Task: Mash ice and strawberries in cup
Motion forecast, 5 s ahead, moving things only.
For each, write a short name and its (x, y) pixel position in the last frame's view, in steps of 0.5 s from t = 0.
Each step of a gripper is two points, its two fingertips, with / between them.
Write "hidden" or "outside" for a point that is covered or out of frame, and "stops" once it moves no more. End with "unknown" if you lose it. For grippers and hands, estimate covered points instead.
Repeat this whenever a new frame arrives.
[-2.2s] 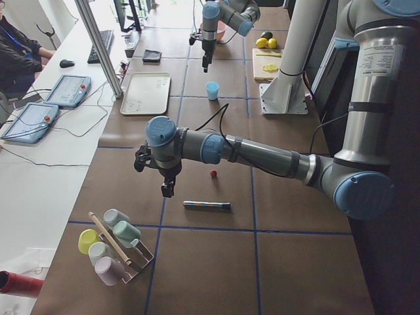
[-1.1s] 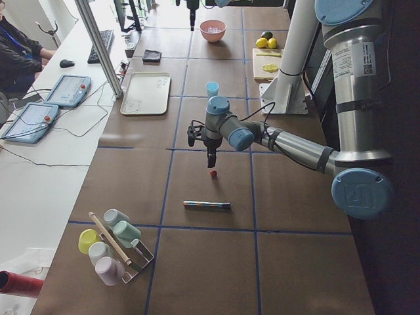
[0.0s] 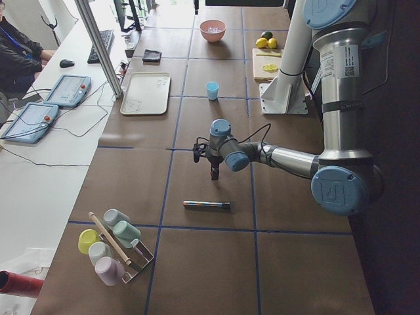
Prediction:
red strawberry: (213, 174) (213, 174) (213, 173) (211, 159) (208, 144) (206, 117) (205, 89) (210, 85) (213, 81) (215, 83) hidden
robot's left gripper: (214, 179)/(213, 164) (215, 181)/(214, 166) (214, 179)/(214, 168) (213, 176)/(213, 171) (211, 159)/(211, 154) (205, 116)/(204, 112) (206, 90)/(205, 87) (208, 83)/(207, 79) (215, 84)/(214, 80) stops
robot's right gripper: (197, 15)/(196, 9) (197, 15)/(196, 8) (197, 14)/(196, 8) (197, 14)/(196, 8) (200, 11)/(199, 6) (207, 7)/(205, 1) (212, 6)/(211, 2) stops

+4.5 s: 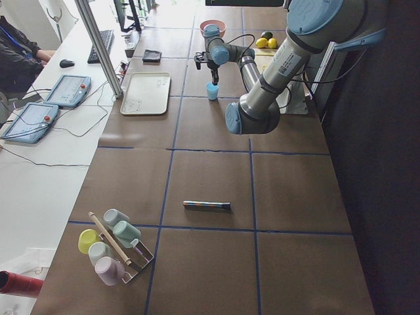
robot's left gripper: (216, 85)/(215, 82) (215, 86)/(214, 83) (214, 87)/(213, 78) (208, 90)/(207, 79) (204, 110)/(206, 98) (196, 142)/(201, 128) (191, 182)/(197, 165) (188, 206)/(192, 188) (189, 214)/(191, 195) (195, 210)/(196, 193) (197, 212)/(198, 194)

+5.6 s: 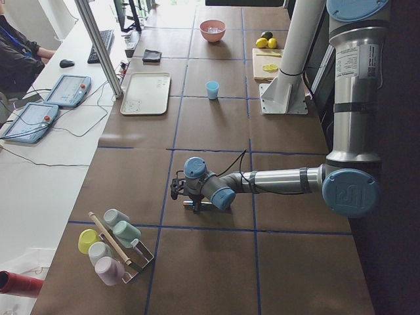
metal muddler with black tip: (207, 205) (200, 184) (193, 163) (190, 138) (192, 107) (193, 77) (200, 71) (205, 67) stops
robot's left gripper: (198, 212)/(199, 198) (197, 207)/(197, 202) (189, 178)/(190, 173) (176, 134)/(178, 130) (181, 106)/(184, 103) (185, 72)/(188, 69) (193, 62)/(197, 58) (199, 63)/(202, 59) stops

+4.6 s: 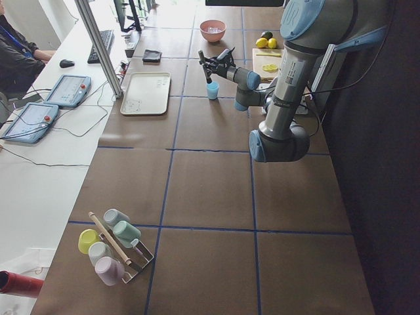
metal muddler with black tip: (205, 67) (206, 68) (206, 70) (206, 71) (207, 74) (208, 76) (207, 69) (207, 62) (197, 58) (188, 74) (180, 103)
robot's left gripper: (199, 62)/(203, 59) (199, 64)/(202, 61) (200, 66)/(203, 63) (201, 66)/(204, 63) (202, 68)/(205, 65) (202, 71)/(205, 68) (203, 70)/(205, 67) (202, 60)/(205, 57) (191, 49)/(195, 45) (173, 69)/(176, 64) (170, 103)/(172, 97)

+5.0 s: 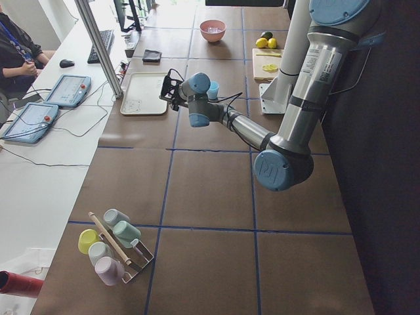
metal muddler with black tip: (180, 104) (184, 125) (193, 161) (202, 193) (203, 206) (203, 208) stops
robot's left gripper: (171, 104)/(172, 99) (176, 129)/(176, 123) (182, 162)/(183, 157) (193, 198)/(194, 192) (193, 210)/(194, 205) (193, 212)/(194, 206) (192, 215)/(194, 199) (192, 213)/(197, 195) (185, 222)/(192, 201) (187, 236)/(191, 211) (186, 233)/(189, 209)

